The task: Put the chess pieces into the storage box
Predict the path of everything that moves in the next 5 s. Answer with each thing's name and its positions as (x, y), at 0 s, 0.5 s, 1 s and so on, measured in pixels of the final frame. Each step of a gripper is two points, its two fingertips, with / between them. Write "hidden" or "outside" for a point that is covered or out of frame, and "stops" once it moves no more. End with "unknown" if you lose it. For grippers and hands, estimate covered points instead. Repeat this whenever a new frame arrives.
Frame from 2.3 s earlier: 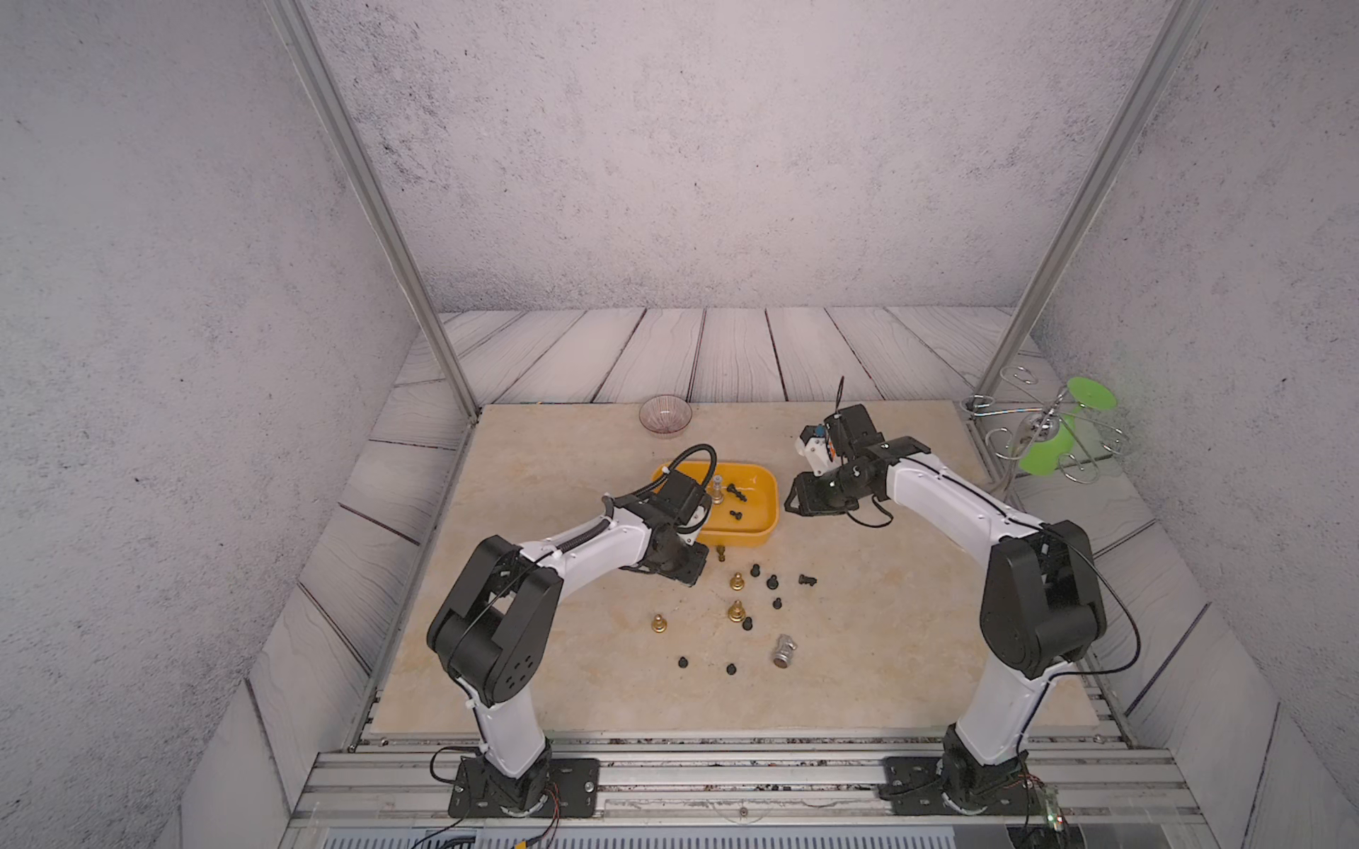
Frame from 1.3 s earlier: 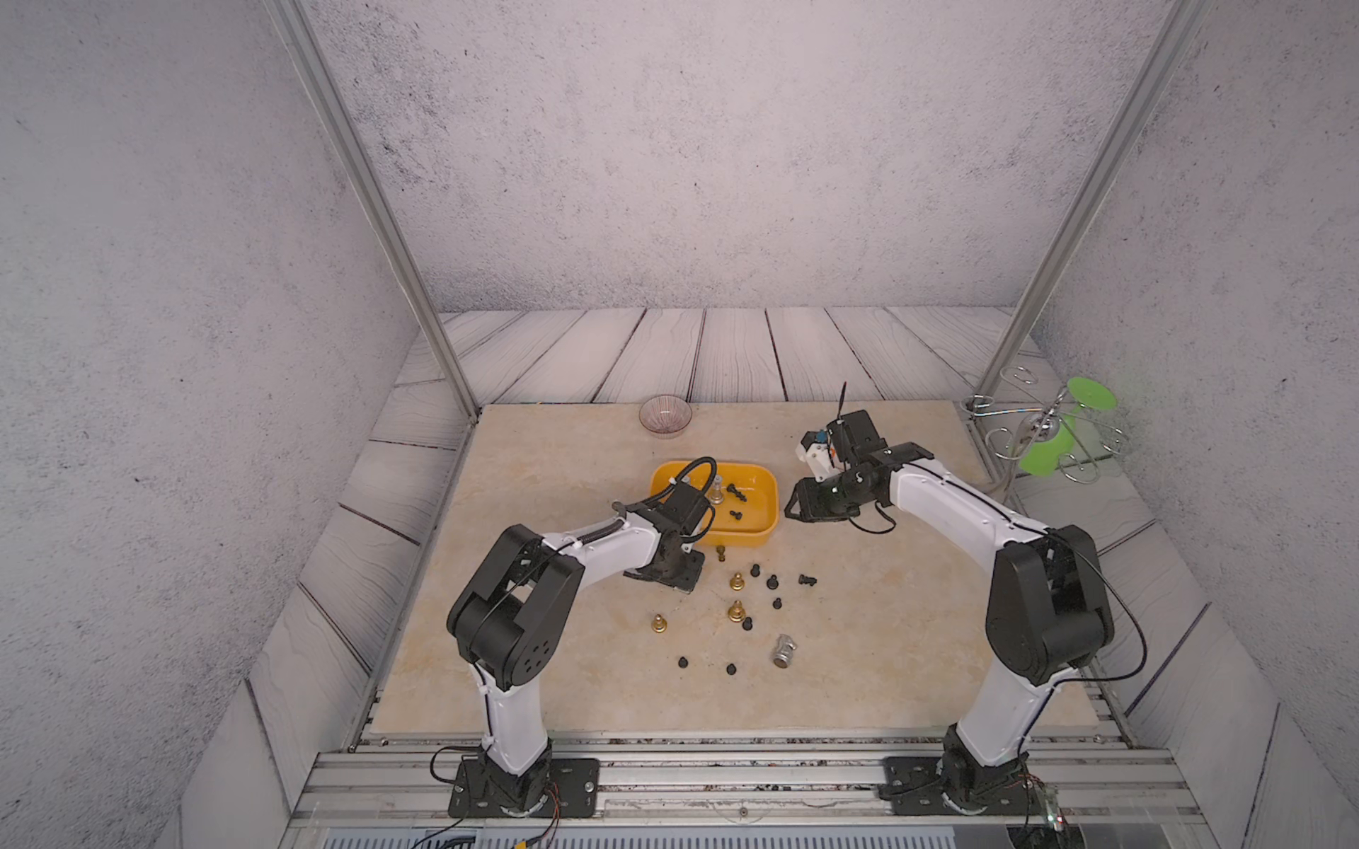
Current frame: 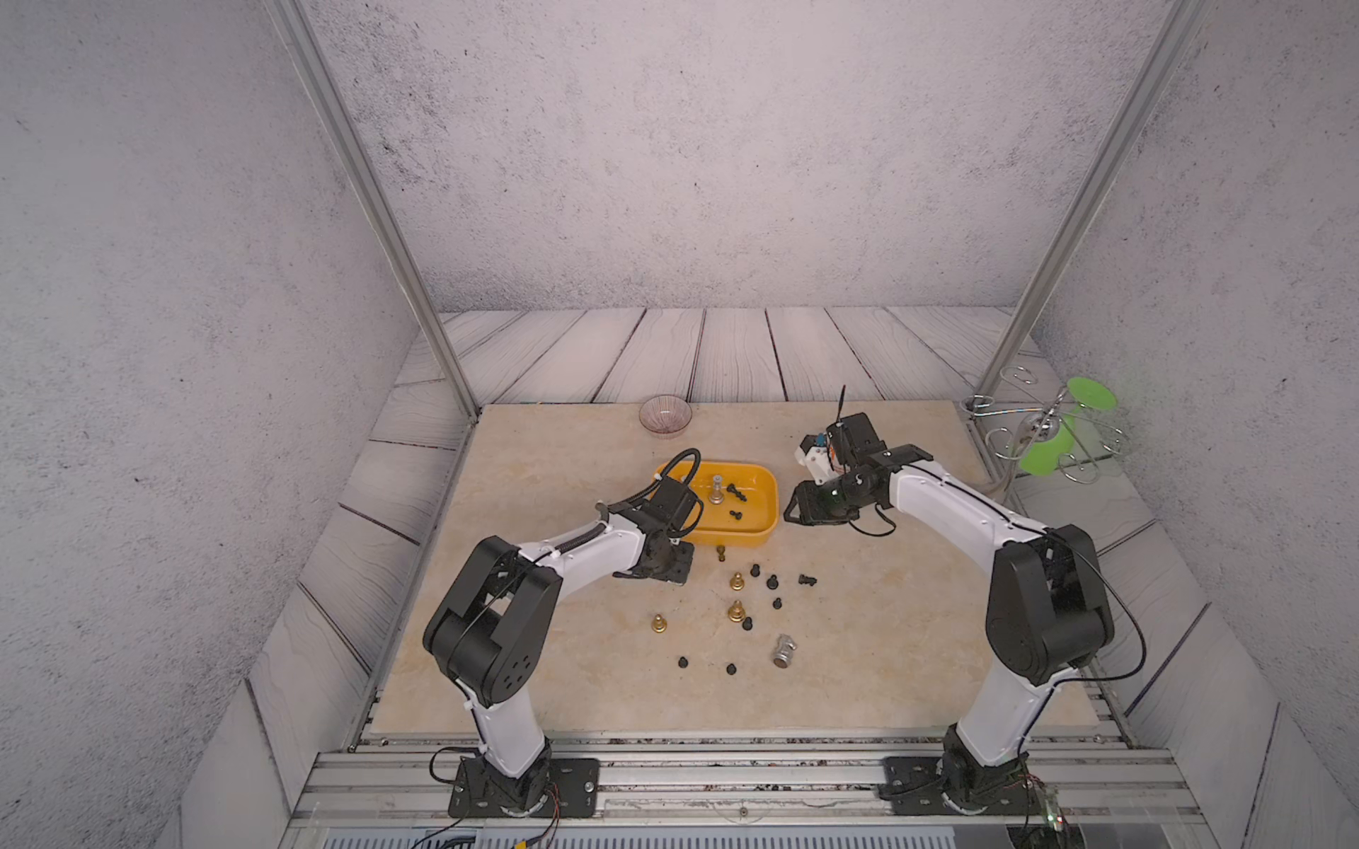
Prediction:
robot's left gripper: (657, 565)/(681, 571) (660, 563)/(682, 568) (657, 570)/(673, 574) (653, 573)/(667, 576) (654, 534)/(669, 537) (676, 492)/(689, 496) (685, 495)/(698, 498) (689, 492)/(706, 496) (686, 479)/(704, 483) (653, 481)/(673, 483) (634, 504)/(655, 505)
robot's right gripper: (786, 517)/(803, 517) (787, 522)/(804, 522) (787, 523)/(804, 523) (788, 525)/(805, 525) (788, 526)/(805, 526) (793, 518)/(810, 517) (794, 523)/(811, 523) (794, 526)/(813, 526) (796, 528)/(815, 528) (790, 545)/(809, 542) (771, 559)/(788, 553)

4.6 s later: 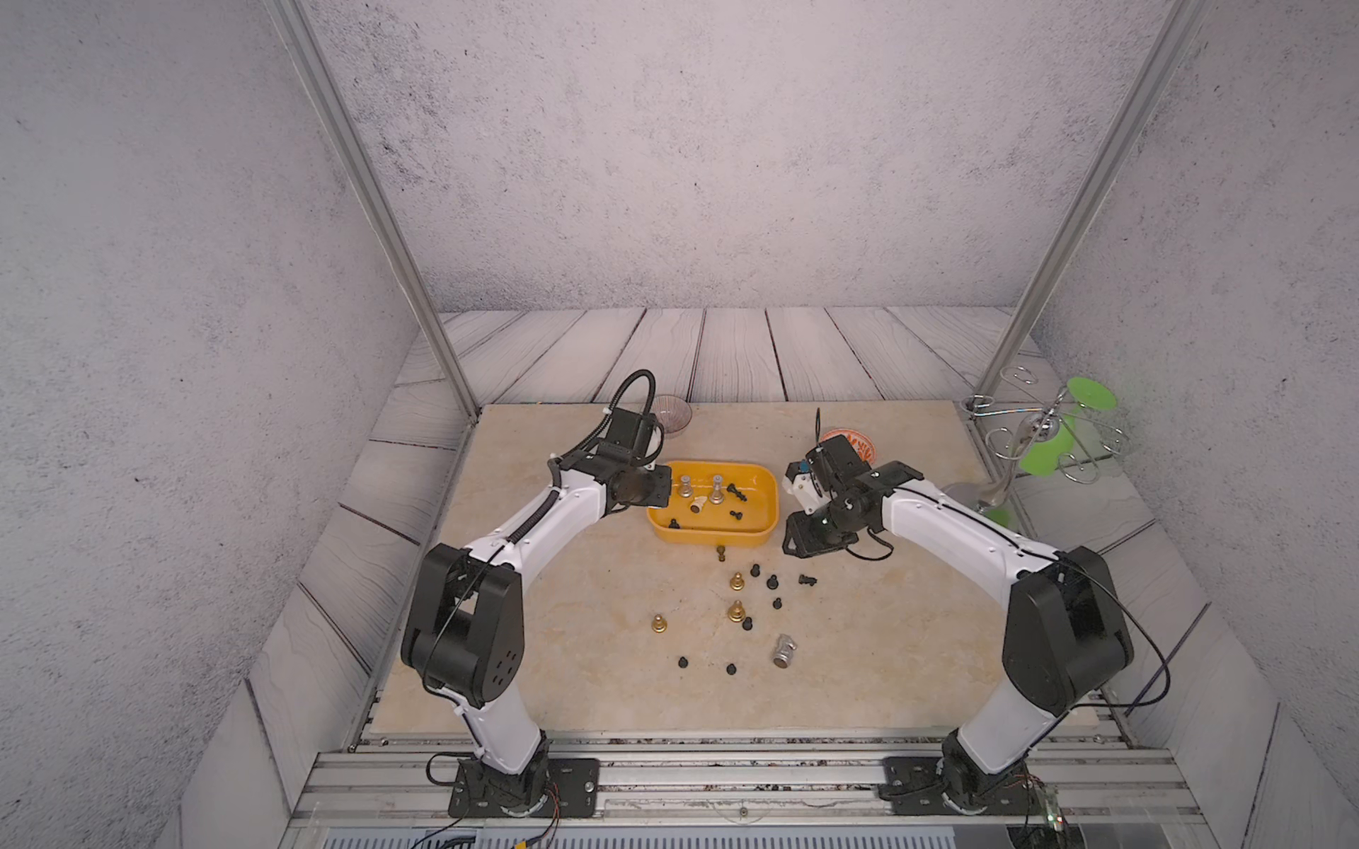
large black chess piece: (771, 582) (771, 582) (771, 582) (771, 582) (771, 582) (771, 575) (771, 539) (766, 495) (754, 480) (735, 503) (731, 507)
robot's left gripper: (647, 487)/(667, 488) (633, 506)/(654, 507) stops
robot's right gripper: (785, 550)/(803, 546) (770, 562)/(787, 556) (766, 569)/(781, 564) (767, 578)/(779, 573) (769, 578)/(776, 576) (772, 577)/(776, 576) (771, 537)/(776, 535) (762, 473)/(767, 471) (752, 475)/(756, 473) stops

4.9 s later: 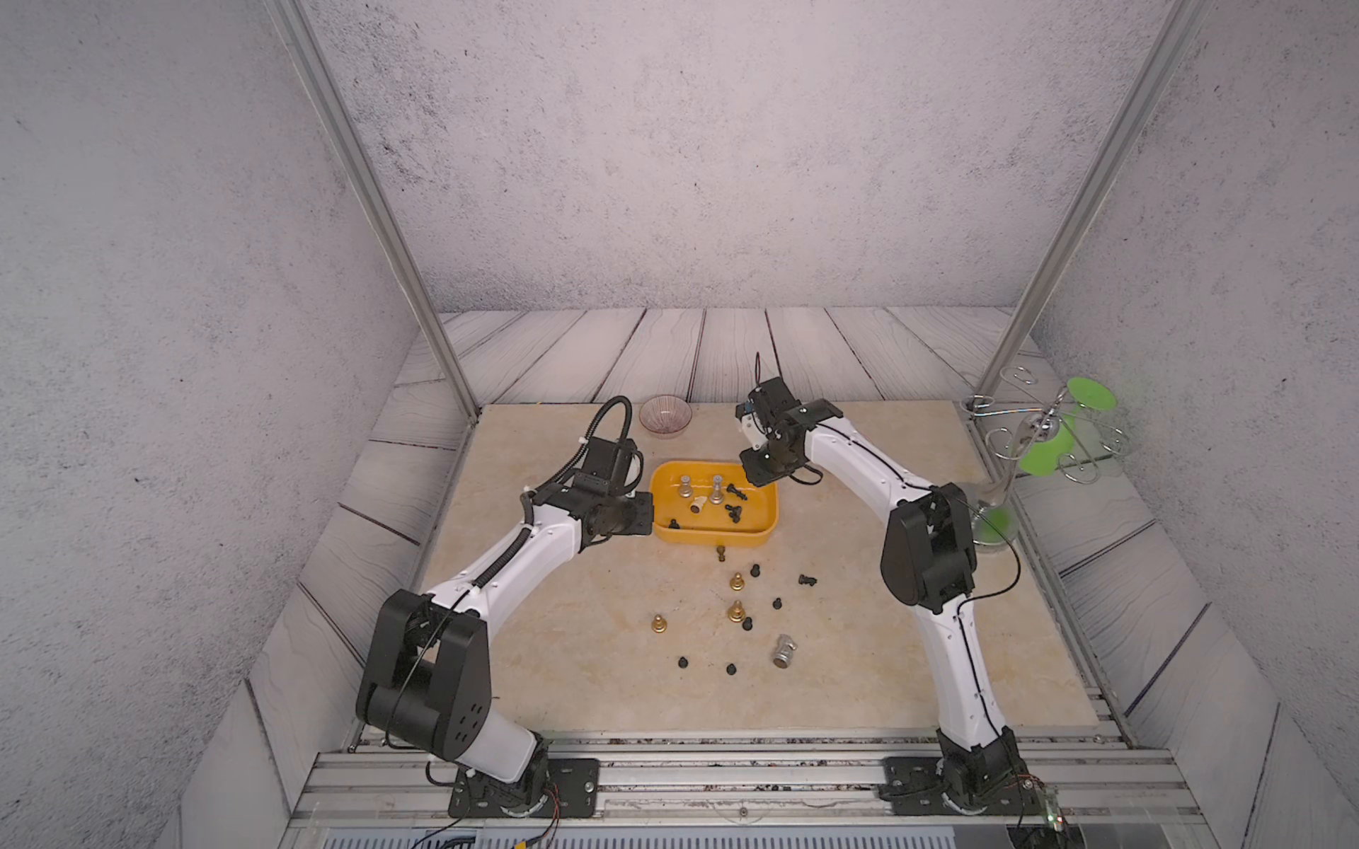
robot's left gripper: (630, 514)/(652, 514) (634, 515)/(656, 515) (664, 529)/(686, 535) (707, 548)/(727, 560) (724, 561)/(743, 575) (728, 568)/(745, 582) (731, 573)/(743, 583) (735, 576)/(741, 581) (739, 526)/(746, 532) (672, 472)/(679, 475) (669, 483)/(675, 486)
robot's right gripper: (748, 479)/(761, 473) (760, 487)/(774, 481) (790, 524)/(806, 521) (811, 541)/(827, 539) (816, 539)/(832, 538) (817, 542)/(834, 541) (818, 543)/(834, 542) (820, 546)/(836, 545) (827, 543)/(843, 543) stops

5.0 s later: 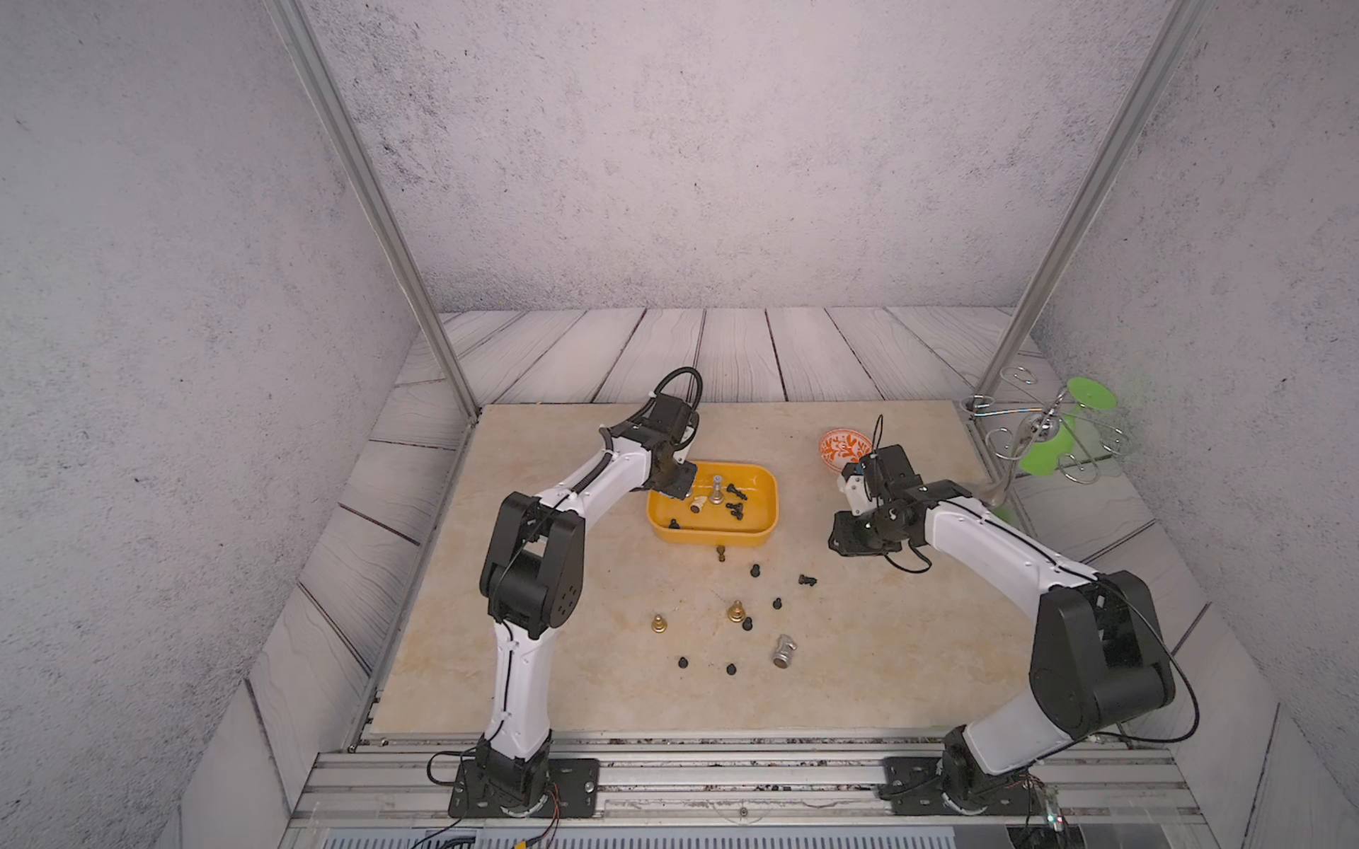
black pawn: (777, 603) (777, 603) (777, 603) (777, 603) (777, 603) (777, 603) (777, 603) (777, 603) (777, 603) (776, 592) (775, 532)
robot's left gripper: (669, 482)/(676, 485) (670, 479)/(676, 482) (664, 477)/(676, 482) (664, 466)/(677, 471) (643, 447)/(658, 450) (636, 467)/(651, 469) stops
robot's right gripper: (831, 544)/(847, 544) (832, 548)/(849, 548) (833, 548)/(849, 548) (834, 552)/(850, 552) (820, 561)/(836, 560) (788, 574)/(804, 570) (771, 594)/(786, 589) (770, 600)/(783, 595) (773, 601)/(780, 599) (777, 600)/(780, 598) (774, 519)/(778, 518)

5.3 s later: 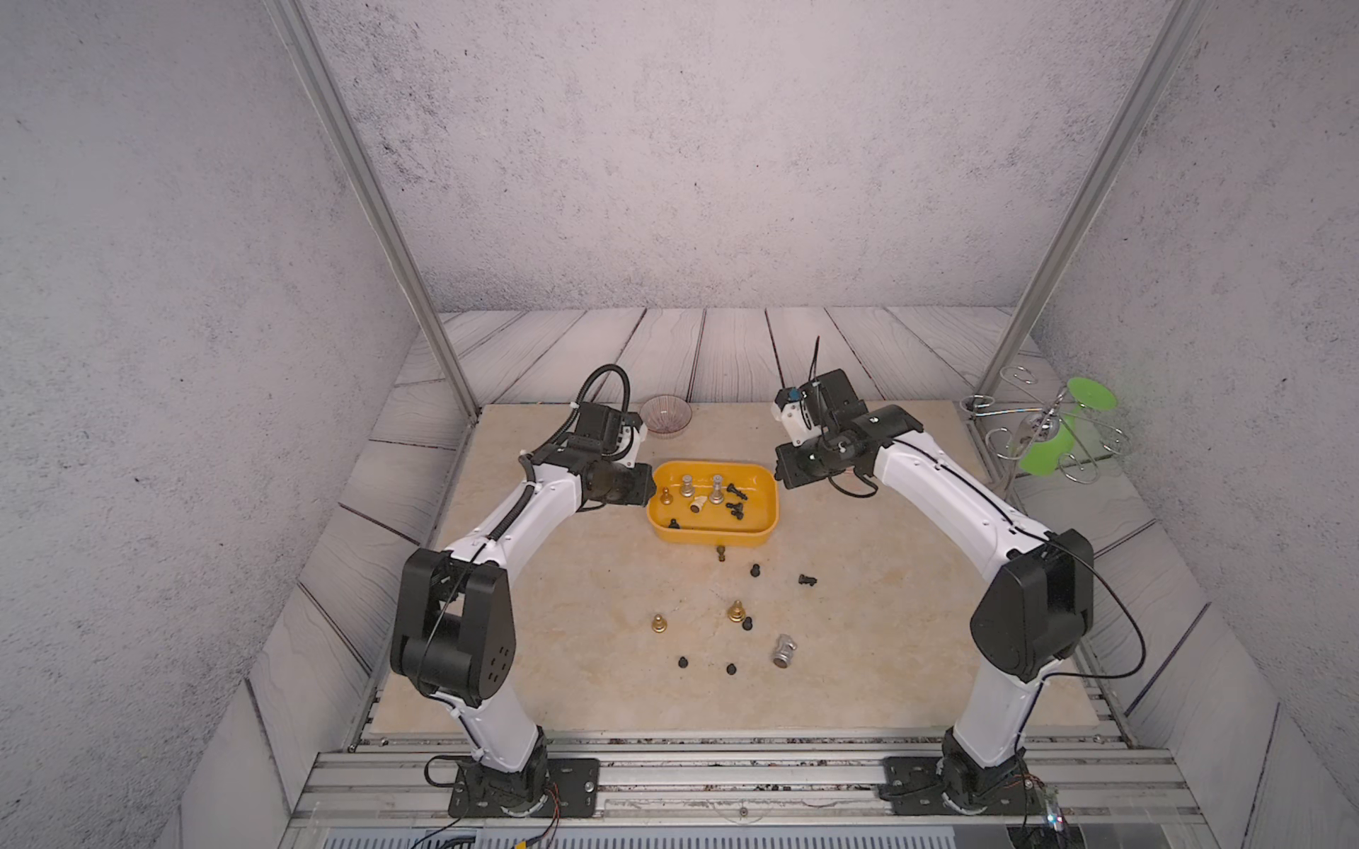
black pawn: (779, 478) (760, 475) (759, 492) stops
robot's left gripper: (639, 489)/(654, 490) (638, 500)/(653, 501) (639, 502)/(655, 503) (639, 504)/(655, 504) (643, 504)/(659, 505) (683, 528)/(698, 533) (715, 561)/(731, 570) (724, 580)/(739, 593) (731, 592)/(746, 604) (733, 599)/(745, 610) (736, 604)/(742, 609)
robot's right gripper: (777, 473)/(781, 472) (759, 471)/(763, 470) (755, 480)/(760, 478) (753, 480)/(763, 477) (759, 481)/(769, 479) (787, 526)/(798, 524) (799, 545)/(811, 543) (800, 550)/(811, 548) stops

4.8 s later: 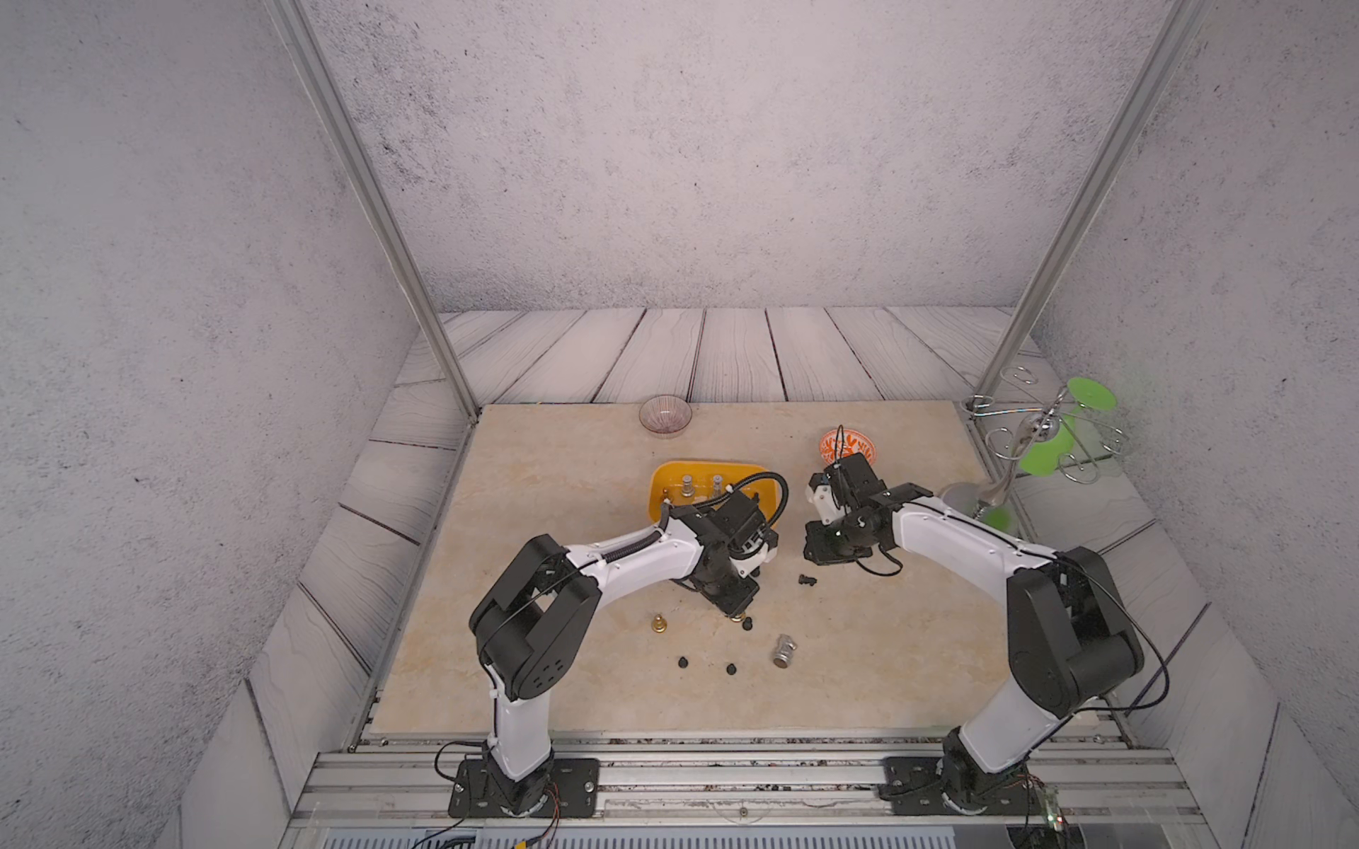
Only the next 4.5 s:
large gold chess piece: (735, 611) hidden hidden hidden hidden (703, 488) stops
robot's left gripper: (735, 603)/(744, 611) (726, 590)/(732, 595) (699, 481)/(706, 485) (696, 471)/(702, 475) (700, 473)/(707, 476) (698, 468)/(712, 474) (683, 452)/(698, 457) (643, 479)/(660, 482) (633, 499)/(650, 501) (638, 501)/(655, 503)
robot's right gripper: (806, 555)/(817, 554) (808, 552)/(820, 552) (811, 551)/(823, 550) (813, 550)/(824, 550) (814, 555)/(826, 554) (816, 557)/(829, 556) (816, 557)/(828, 556) (778, 550)/(790, 547) (751, 556)/(763, 551) (749, 561)/(762, 555)

